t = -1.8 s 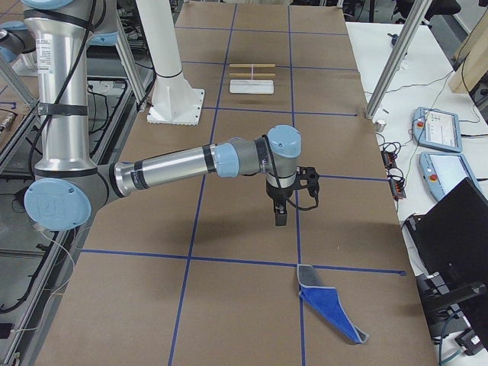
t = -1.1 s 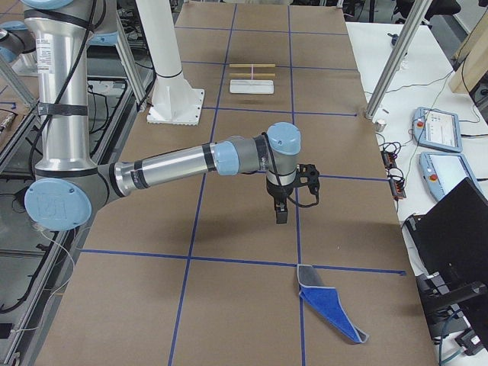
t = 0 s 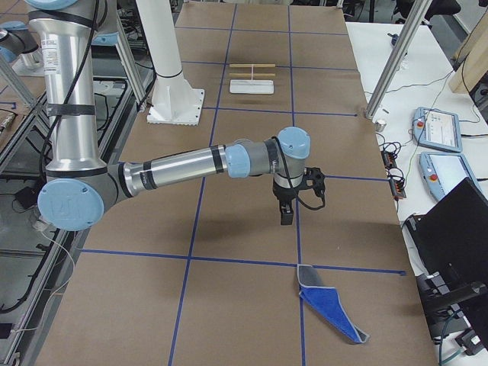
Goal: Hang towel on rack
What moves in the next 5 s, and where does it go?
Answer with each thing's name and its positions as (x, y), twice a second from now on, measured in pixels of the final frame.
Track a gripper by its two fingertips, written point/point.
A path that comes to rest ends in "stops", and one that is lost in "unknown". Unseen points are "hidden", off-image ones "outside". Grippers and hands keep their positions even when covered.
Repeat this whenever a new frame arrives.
blue towel: (328, 304) (328, 304) (328, 304) (328, 305) (328, 305) (326, 274) (322, 224) (314, 178) (303, 135) (294, 100) (289, 90)
robot's left gripper: outside outside/(276, 1) outside/(277, 1) outside/(277, 1) outside/(277, 1) outside/(277, 1) (287, 3)/(288, 7) (292, 20)/(299, 21) (285, 35)/(297, 34) (278, 43)/(293, 42) (276, 47)/(292, 46)
robot's right gripper: (281, 201)/(285, 225) (308, 229)/(312, 252) (312, 259)/(316, 279) (308, 278)/(313, 296) (308, 290)/(310, 296) (324, 278)/(324, 279) (337, 213)/(337, 213) (323, 145)/(323, 145) (309, 101)/(309, 101) (298, 75)/(298, 75) (291, 62)/(291, 62)

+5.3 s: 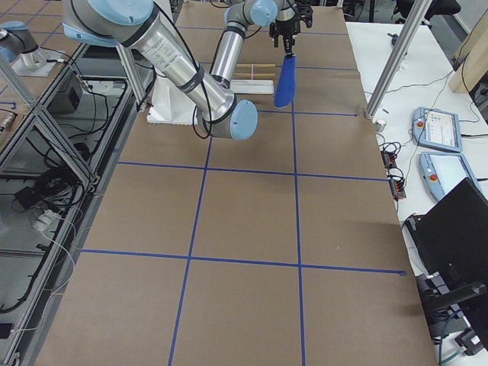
blue towel: (285, 82) (282, 81) (280, 80) (280, 80) (280, 77) (280, 75) (273, 73) (262, 71) (257, 72) stops
robot's left gripper: (277, 48)/(292, 46) (282, 49)/(298, 46) (283, 50)/(299, 47) (279, 55)/(294, 53) (285, 57)/(286, 57) (285, 56)/(285, 56) (280, 56)/(280, 56) (264, 56)/(264, 56) (258, 52)/(258, 52) (262, 48)/(262, 48) (263, 49)/(263, 49)
robot's right gripper: (289, 58)/(289, 58) (286, 57)/(286, 57) (282, 55)/(282, 55) (282, 54)/(282, 55) (282, 55)/(282, 55) (279, 54)/(279, 57) (269, 57)/(270, 72) (269, 69)/(269, 85) (273, 79)/(273, 95) (276, 91)/(275, 107) (280, 99)/(279, 116)

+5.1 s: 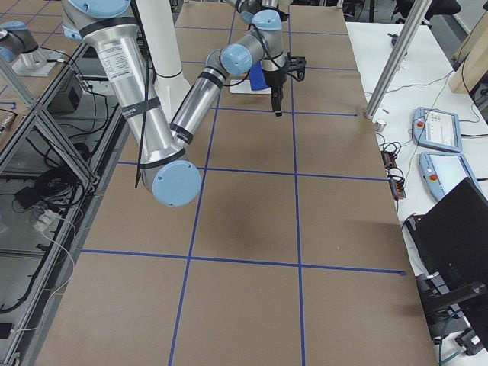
robot's left gripper: (263, 49)/(263, 49) (263, 50)/(263, 50) (260, 52)/(266, 52) (269, 42)/(278, 40) (289, 18)/(296, 13) (300, 6)/(302, 6) outside/(298, 2) outside outside stops
robot's right gripper: (280, 100)/(279, 116) (282, 102)/(281, 119) (284, 102)/(283, 119) (287, 106)/(286, 123) (296, 128)/(297, 147) (303, 153)/(306, 173) (305, 170)/(309, 192) (298, 186)/(302, 209) (289, 202)/(292, 226) (285, 209)/(288, 233) (285, 210)/(288, 234)

